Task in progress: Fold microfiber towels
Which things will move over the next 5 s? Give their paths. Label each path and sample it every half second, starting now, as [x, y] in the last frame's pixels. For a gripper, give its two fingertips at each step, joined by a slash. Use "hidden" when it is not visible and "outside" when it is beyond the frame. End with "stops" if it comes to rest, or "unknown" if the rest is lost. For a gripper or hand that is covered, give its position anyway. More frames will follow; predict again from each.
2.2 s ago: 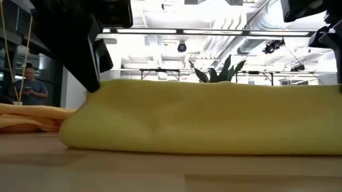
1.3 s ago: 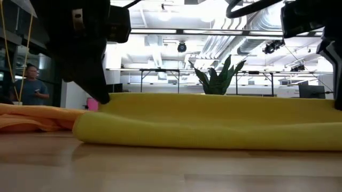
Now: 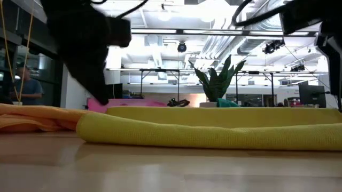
robot's left gripper: [104, 92]/[104, 89] [144, 18]/[144, 1] [150, 61]/[150, 59] [144, 103]/[144, 103] [131, 117]/[131, 116] [134, 108]/[134, 108] [141, 79]/[141, 79] [140, 48]/[140, 48] [139, 50]/[139, 50] [134, 58]/[134, 58] [69, 94]/[69, 94]
robot's right gripper: outside/[337, 95] outside [318, 79]/[315, 88] [283, 117]/[283, 117] [254, 111]/[254, 111] [258, 76]/[258, 76] [255, 65]/[255, 65] [248, 61]/[248, 61] [248, 62]/[248, 62] [285, 76]/[290, 87] outside

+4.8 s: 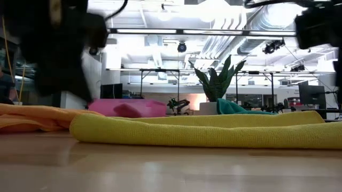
yellow microfiber towel: [215, 129] [215, 129] [215, 129] [219, 129] [224, 129] [229, 130] [321, 130] [327, 130] [326, 130] [315, 122] [296, 113]
robot's left gripper: [92, 84]/[92, 84] [76, 104]/[76, 104] [84, 104]/[84, 104] [86, 108]/[86, 108] [87, 108]/[87, 108] [100, 107]/[100, 107] [148, 95]/[148, 95] [188, 56]/[188, 56] [213, 105]/[213, 105] [210, 114]/[210, 114] [208, 117]/[208, 117]
robot's right gripper: [338, 86]/[341, 102] outside [333, 117]/outside [311, 128]/[335, 144] [284, 119]/[308, 136] [324, 141]/[325, 142] outside outside outside [341, 77]/[341, 77] [289, 80]/[289, 80]

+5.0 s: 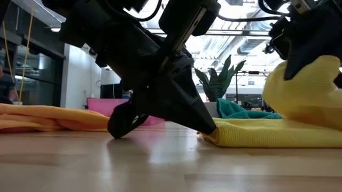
yellow microfiber towel: [296, 113] [291, 113] [287, 112] [283, 112] [279, 122] [278, 125] [278, 125] [271, 126] [237, 125] [220, 125] [217, 125]
robot's left gripper: [208, 117]/[208, 117] [206, 119]/[206, 119] [206, 119]/[206, 119] [206, 119]/[206, 119] [206, 118]/[206, 118] [185, 67]/[185, 67] [236, 17]/[236, 17] [232, 99]/[232, 99] [187, 134]/[187, 134] [201, 76]/[201, 76] [205, 49]/[205, 49]
robot's right gripper: [289, 80]/[289, 80] [275, 73]/[275, 73] [260, 77]/[260, 77] [246, 74]/[250, 80] [230, 41]/[245, 67] [251, 37]/[263, 60] [279, 57]/[286, 77] [281, 91]/[282, 92] [265, 89]/[265, 90] [251, 87]/[251, 87] [260, 82]/[260, 82]

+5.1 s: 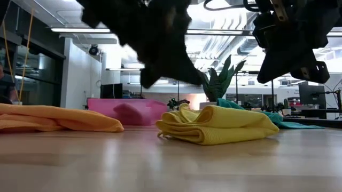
yellow microfiber towel: [217, 125] [197, 122] [205, 129] [203, 129] [202, 130] [208, 129] [216, 129] [223, 129] [159, 83] [150, 64] [139, 58]
robot's left gripper: [202, 70]/[202, 70] [174, 119]/[174, 119] [172, 113]/[172, 113] [171, 60]/[171, 60] [147, 83]/[160, 65] [155, 120]/[182, 90] [168, 127]/[194, 94] [192, 106]/[193, 105] [160, 42]/[160, 42] [149, 30]/[149, 30] [141, 31]/[141, 31]

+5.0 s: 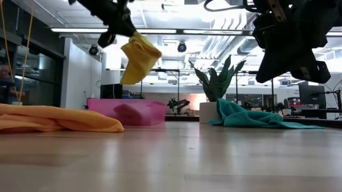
yellow microfiber towel: [139, 58] [136, 84] [133, 102] [132, 104] [131, 106] [131, 106] [131, 108] [131, 111] stops
robot's left gripper: [141, 31]/[141, 31] [135, 63]/[135, 63] [133, 89]/[133, 89] [126, 89]/[127, 89] [122, 92]/[126, 88] [131, 76]/[135, 72] [138, 92]/[138, 92] [132, 109]/[132, 109] [142, 60]/[142, 60] outside outside
robot's right gripper: [257, 81]/[257, 81] [257, 81]/[257, 81] [251, 79]/[251, 79] [249, 78]/[249, 78] [248, 78]/[248, 78] [247, 78]/[247, 78] [242, 79]/[242, 79] [243, 79]/[243, 79] [242, 79]/[242, 79] [213, 44]/[213, 44] [199, 20]/[199, 21]

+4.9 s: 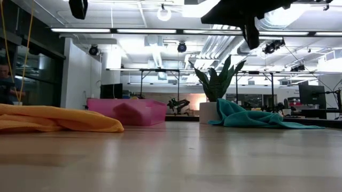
teal microfiber towel: [256, 118] [256, 118] [256, 118] [256, 118] [257, 118] [252, 117] [246, 115] [286, 133] [291, 132] stops
robot's left gripper: outside outside outside outside outside outside outside outside outside [188, 41]/[186, 36] [225, 107]/[217, 108]
robot's right gripper: [201, 21]/[201, 21] [215, 45]/[224, 49] [298, 98]/[304, 95] [325, 122]/[328, 117] [309, 127]/[316, 124] [317, 130]/[317, 130] [274, 104]/[274, 104] outside outside outside outside

